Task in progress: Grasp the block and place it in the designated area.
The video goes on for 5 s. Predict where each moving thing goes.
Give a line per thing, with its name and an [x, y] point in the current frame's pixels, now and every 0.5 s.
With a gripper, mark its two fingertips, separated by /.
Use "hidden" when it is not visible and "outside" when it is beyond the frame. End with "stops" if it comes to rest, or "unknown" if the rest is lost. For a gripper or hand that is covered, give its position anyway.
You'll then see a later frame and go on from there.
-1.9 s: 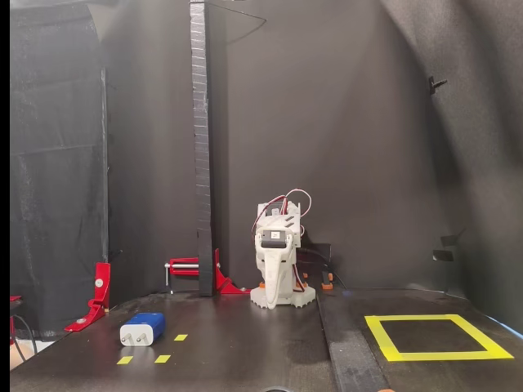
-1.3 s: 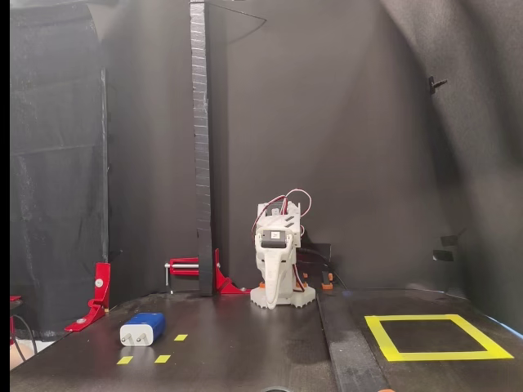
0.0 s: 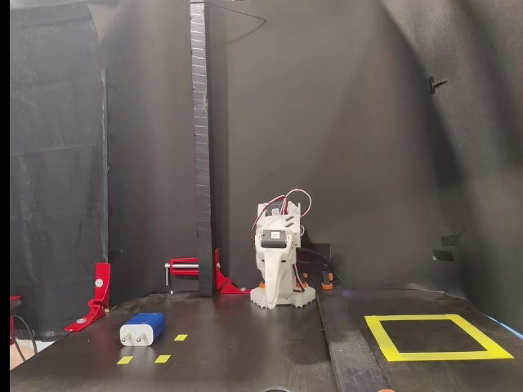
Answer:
white robot gripper: [272, 308]/[272, 305] [272, 308]/[272, 305] [263, 308]/[263, 305] [221, 302]/[219, 298] [188, 297]/[186, 292] [184, 296]/[181, 291] [183, 283]/[180, 278] [157, 269]/[152, 266] [139, 278]/[134, 275] [140, 278]/[138, 276] [141, 278]/[143, 278]

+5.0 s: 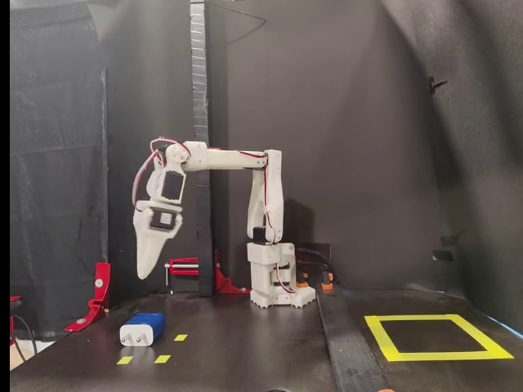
white robot gripper: [141, 278]/[143, 278] [146, 279]/[152, 278] [145, 279]/[166, 283] [139, 278]/[185, 279] [132, 285]/[192, 283] [123, 300]/[182, 298] [119, 314]/[177, 312] [119, 328]/[178, 325] [121, 335]/[179, 332] [120, 337]/[174, 335] [117, 335]/[159, 338]

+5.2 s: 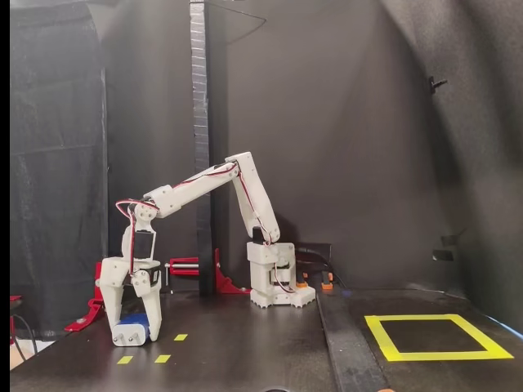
blue and white charger block: [133, 329] [137, 315] [141, 301] [146, 284] [157, 270] [183, 278] [250, 281] [328, 280] [379, 274] [401, 269] [406, 277]
white robot gripper: [116, 335]/[154, 340] [120, 321]/[158, 325] [125, 308]/[162, 310] [131, 291]/[168, 293] [142, 276]/[180, 279] [167, 286]/[210, 287] [232, 294]/[279, 288] [306, 291]/[356, 287] [355, 284]/[402, 281] [379, 279]/[421, 276] [384, 286]/[427, 282]

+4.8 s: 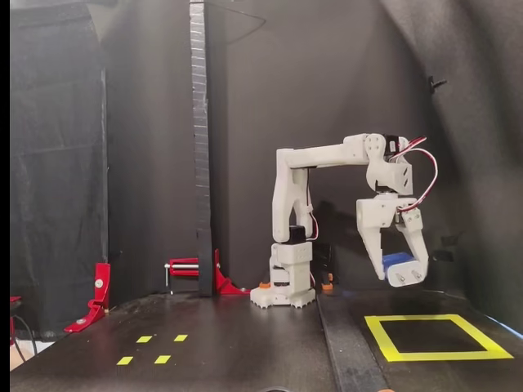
blue and white charger block: [404, 269] [410, 288] [417, 307] [422, 322] stops
white robot gripper: [382, 278]/[424, 275] [388, 297]/[431, 293] [395, 315]/[437, 311] [401, 331]/[443, 327] [401, 333]/[448, 331] [396, 334]/[461, 323] [392, 320]/[461, 309] [386, 291]/[453, 278] [383, 284]/[437, 278] [383, 283]/[404, 281] [388, 285]/[394, 284]

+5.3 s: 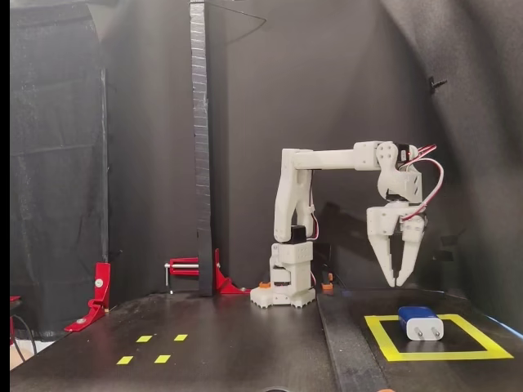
white robot gripper: [392, 286]/[399, 285] [389, 287]/[393, 287] [357, 293]/[360, 293] [277, 297]/[277, 299] [261, 283]/[260, 284] [254, 254]/[253, 250] [250, 244]/[249, 235] [255, 264]/[253, 255] [262, 288]/[261, 282] [268, 307]/[268, 304] [269, 308]/[269, 305]

